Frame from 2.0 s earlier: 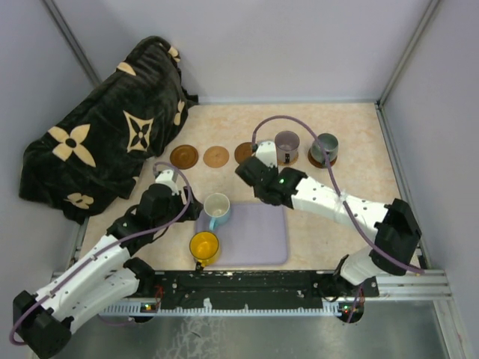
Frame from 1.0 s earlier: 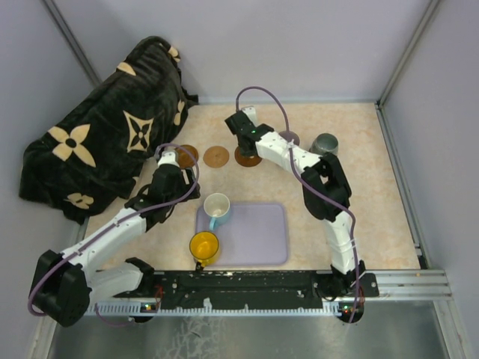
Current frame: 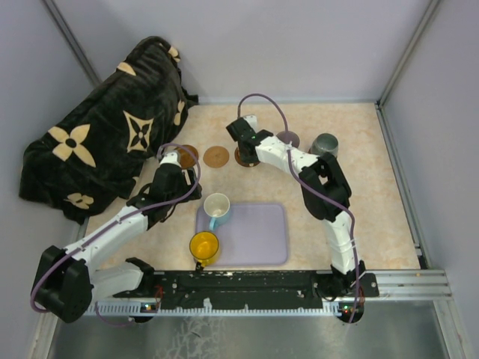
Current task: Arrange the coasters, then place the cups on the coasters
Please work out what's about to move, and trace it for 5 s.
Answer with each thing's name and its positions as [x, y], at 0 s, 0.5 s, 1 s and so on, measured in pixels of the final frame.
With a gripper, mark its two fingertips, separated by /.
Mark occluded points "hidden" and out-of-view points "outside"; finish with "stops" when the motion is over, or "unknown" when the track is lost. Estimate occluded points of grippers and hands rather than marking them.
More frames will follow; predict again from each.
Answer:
robot's left gripper: [180, 190]/[200, 187] [180, 190]/[200, 187] [181, 191]/[200, 188] [181, 191]/[200, 188] [181, 192]/[201, 188] [184, 191]/[204, 189] [189, 191]/[208, 193] [194, 211]/[213, 214] [203, 225]/[222, 229] [205, 222]/[223, 224] [212, 223]/[217, 223]
robot's right gripper: [250, 160]/[253, 159] [248, 160]/[254, 159] [246, 161]/[257, 160] [246, 161]/[255, 160] [242, 164]/[251, 162] [243, 168]/[258, 166] [251, 171]/[269, 170] [260, 167]/[279, 167] [274, 169]/[294, 170] [280, 173]/[299, 174] [280, 174]/[300, 175]

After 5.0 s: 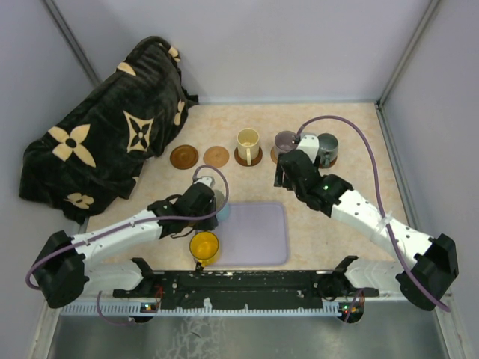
light blue mug: [216, 207] [214, 205] [221, 172] hidden hidden [214, 146] [214, 145] hidden hidden hidden hidden
robot's left gripper: [212, 223]/[217, 223] [210, 219]/[213, 219] [215, 185]/[219, 185] [206, 164]/[209, 164] [208, 156]/[211, 156] [211, 156]/[214, 156] stops
robot's right gripper: [280, 174]/[300, 175] [280, 175]/[300, 177] [284, 178]/[304, 179] [293, 183]/[312, 184] [293, 182]/[312, 184] [292, 182]/[311, 184] [292, 182]/[311, 184] [292, 183]/[311, 184] [289, 184]/[308, 185] [284, 186]/[303, 186] [282, 186]/[300, 187]

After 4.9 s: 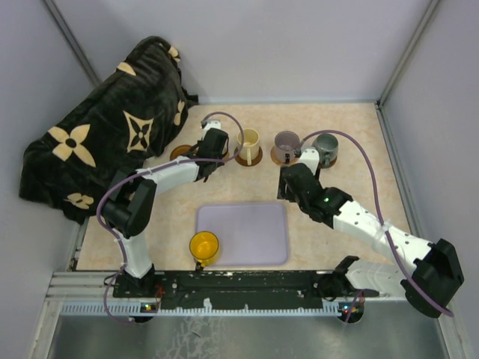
robot's left gripper: [212, 157]/[215, 157] [212, 157]/[215, 157] [210, 158]/[216, 157] [206, 156]/[221, 156] [192, 159]/[211, 157] [195, 211]/[215, 212] [195, 245]/[216, 249] [192, 265]/[209, 267] [192, 262]/[205, 263] [194, 265]/[203, 266] [199, 264]/[203, 264]

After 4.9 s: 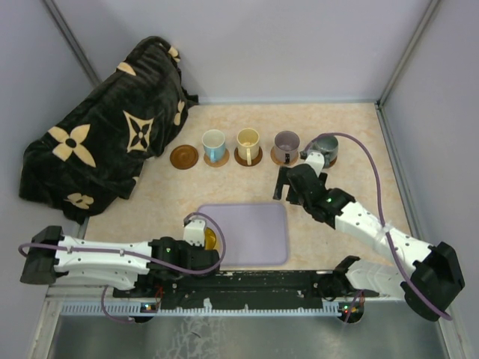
yellow mug with black handle: [202, 243] [212, 238] [207, 224] [194, 187] [184, 158] [182, 146] stops
robot's left gripper: [199, 264]/[203, 265] [206, 257]/[209, 258] [201, 241]/[205, 242] [185, 204]/[189, 203] [179, 174]/[182, 174] [177, 156]/[180, 156] [178, 158]/[182, 158] stops
robot's right gripper: [278, 188]/[304, 192] [280, 196]/[306, 199] [281, 197]/[307, 201] [281, 198]/[307, 201] [282, 199]/[308, 203] stops

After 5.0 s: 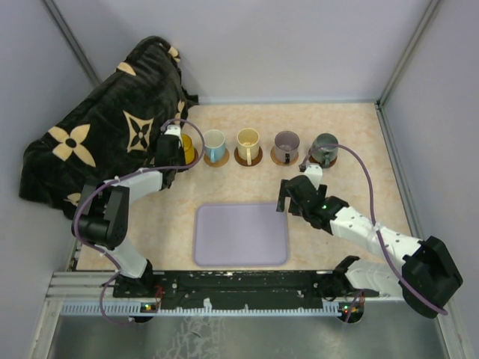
robot's left gripper: [179, 161]/[182, 161] [178, 161]/[182, 161] [175, 162]/[183, 161] [173, 162]/[182, 161] [171, 162]/[181, 161] [171, 163]/[180, 162] [160, 154]/[184, 151] [143, 156]/[168, 150] [129, 170]/[156, 162] [120, 179]/[147, 169] [118, 181]/[145, 171]
robot's right gripper: [282, 202]/[307, 205] [281, 202]/[306, 205] [280, 202]/[306, 205] [280, 202]/[305, 205] [280, 202]/[305, 205] [280, 202]/[305, 205] [283, 198]/[310, 201] [316, 179]/[344, 188] [339, 177]/[368, 191] [361, 177]/[391, 195] [361, 178]/[391, 196]

